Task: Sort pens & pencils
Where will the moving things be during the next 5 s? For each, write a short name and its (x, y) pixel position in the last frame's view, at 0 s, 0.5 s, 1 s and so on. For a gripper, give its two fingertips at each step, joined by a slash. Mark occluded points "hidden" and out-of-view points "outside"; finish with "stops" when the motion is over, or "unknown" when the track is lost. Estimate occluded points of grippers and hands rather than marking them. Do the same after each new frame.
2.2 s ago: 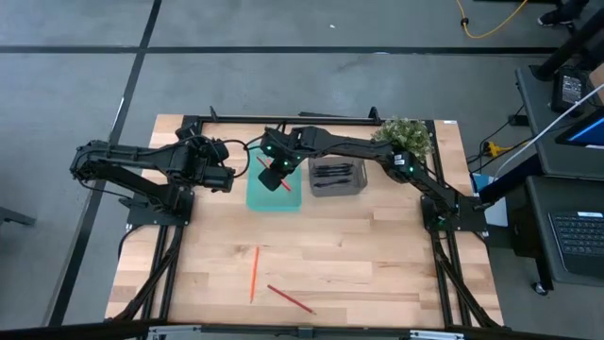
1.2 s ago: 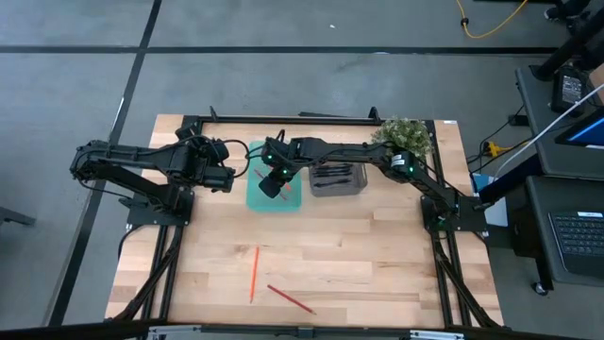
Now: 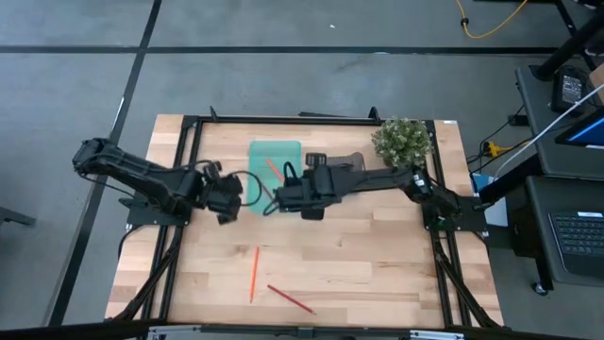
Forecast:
orange pencil: (255, 275) (255, 275) (255, 275) (255, 275) (255, 275) (255, 275) (254, 276) (254, 276) (254, 272) (249, 260) (249, 233)
robot's left gripper: (233, 189)/(235, 194) (245, 235)/(246, 240) (256, 262)/(260, 265) (253, 262)/(257, 264) (255, 263)/(260, 265) (255, 264)/(259, 266) (254, 267)/(259, 269) (255, 268)/(256, 268) (258, 266)/(259, 267) (253, 256)/(254, 256) (250, 226)/(251, 227)
robot's right gripper: (310, 186)/(310, 180) (313, 164)/(314, 159) (353, 99)/(358, 94) (354, 111)/(358, 106) (353, 113)/(357, 108) (353, 113)/(357, 108) (352, 116)/(355, 111) stops

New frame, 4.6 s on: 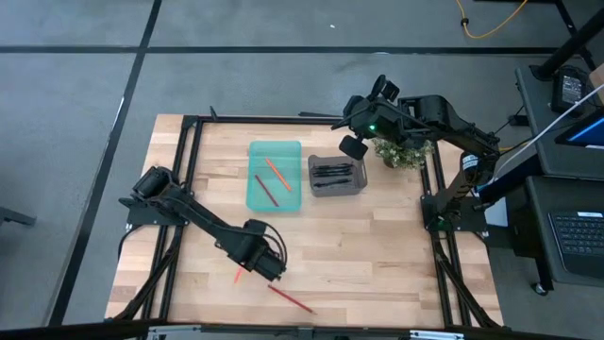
orange pencil: (247, 256) (249, 227) (260, 183) (272, 172) (280, 170) (286, 174) (292, 178) stops
robot's left gripper: (249, 251)/(250, 251) (253, 218)/(254, 219) (262, 180)/(263, 180) (275, 159)/(275, 159) (282, 170)/(283, 170) (283, 169)/(286, 171) (275, 158)/(280, 161) (267, 188)/(269, 194) (268, 265)/(268, 272) (271, 282)/(269, 288) (276, 288)/(275, 294)
robot's right gripper: (348, 115)/(351, 109) (349, 115)/(352, 110) (357, 113)/(360, 108) (357, 113)/(360, 108) (357, 114)/(359, 108) (356, 114)/(359, 108) (356, 114)/(359, 108) (362, 103)/(366, 97) (359, 100)/(363, 95) (350, 104)/(354, 99) (350, 104)/(354, 99)

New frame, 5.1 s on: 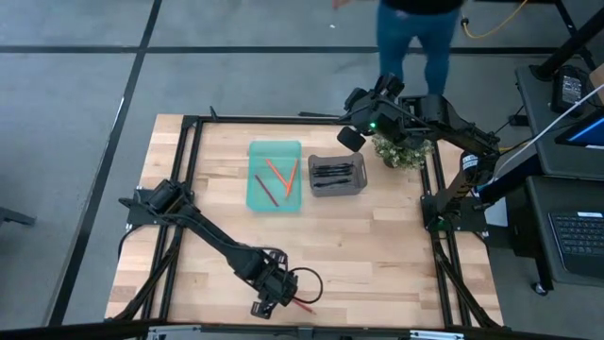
dark red pencil: (292, 299) (292, 299) (292, 298) (291, 295) (290, 289) (288, 275) (286, 261) (284, 252) (283, 241) (282, 223) (281, 215)
robot's left gripper: (278, 289)/(277, 295) (280, 294)/(278, 300) (280, 292)/(278, 298) (280, 288)/(278, 294) (280, 286)/(278, 290) (281, 280)/(281, 281) (279, 267)/(279, 267) (277, 263)/(277, 263) (279, 257)/(279, 257) (274, 245)/(274, 245) (277, 232)/(278, 236)

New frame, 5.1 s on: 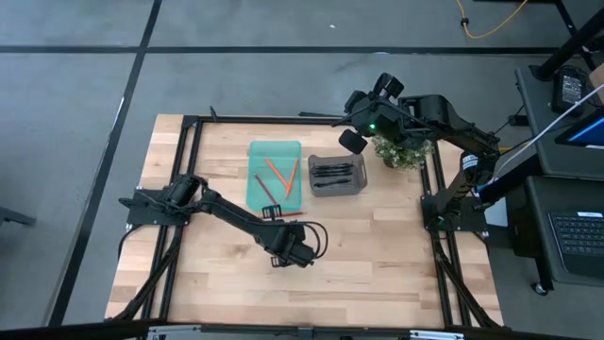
robot's left gripper: (277, 229)/(278, 234) (269, 240)/(271, 245) (266, 253)/(268, 259) (257, 243)/(259, 248) (260, 232)/(262, 237) (268, 220)/(270, 226) (270, 220)/(272, 225) (271, 217)/(273, 222) (274, 224)/(275, 230) (281, 226)/(282, 231) (283, 225)/(283, 231)
robot's right gripper: (351, 107)/(354, 101) (353, 110)/(356, 105) (352, 112)/(355, 107) (348, 121)/(351, 115) (346, 119)/(349, 114) stops

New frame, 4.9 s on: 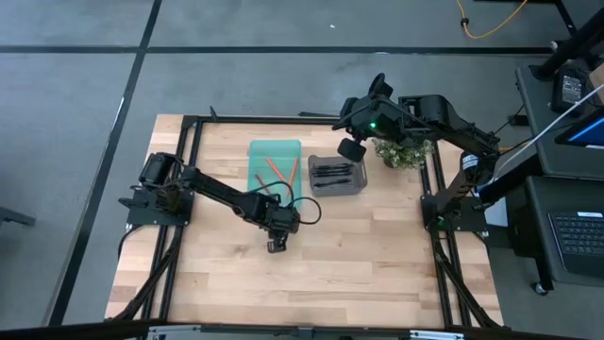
robot's left gripper: (283, 225)/(284, 230) (284, 222)/(284, 227) (288, 219)/(288, 225) (288, 222)/(288, 227) (297, 225)/(297, 229) (264, 221)/(264, 225) (248, 194)/(249, 198) (240, 180)/(241, 183) (237, 177)/(239, 180) (237, 172)/(239, 175) (237, 172)/(239, 175)
robot's right gripper: (342, 118)/(345, 112) (341, 117)/(344, 111) (341, 117)/(344, 111) (341, 117)/(343, 112) (340, 118)/(343, 112) (339, 160)/(340, 154) (316, 204)/(316, 200) (300, 226)/(300, 221) (305, 223)/(305, 219) (306, 220)/(306, 216) (302, 224)/(302, 221)

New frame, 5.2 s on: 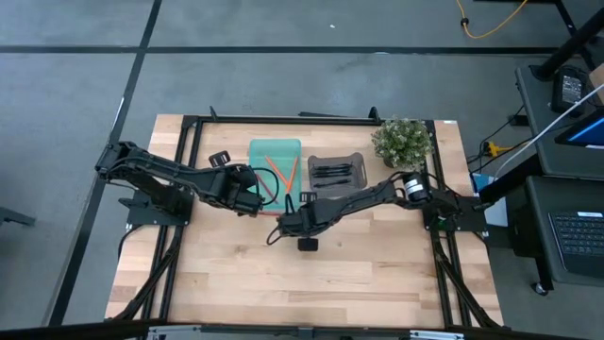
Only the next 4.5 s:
robot's left gripper: (237, 172)/(239, 175) (237, 172)/(239, 175) (237, 172)/(239, 175) (237, 172)/(239, 175) (237, 172)/(239, 175) (237, 172)/(239, 175) (237, 172)/(239, 175) (238, 173)/(240, 176) (239, 175)/(240, 178) (244, 190)/(245, 194)

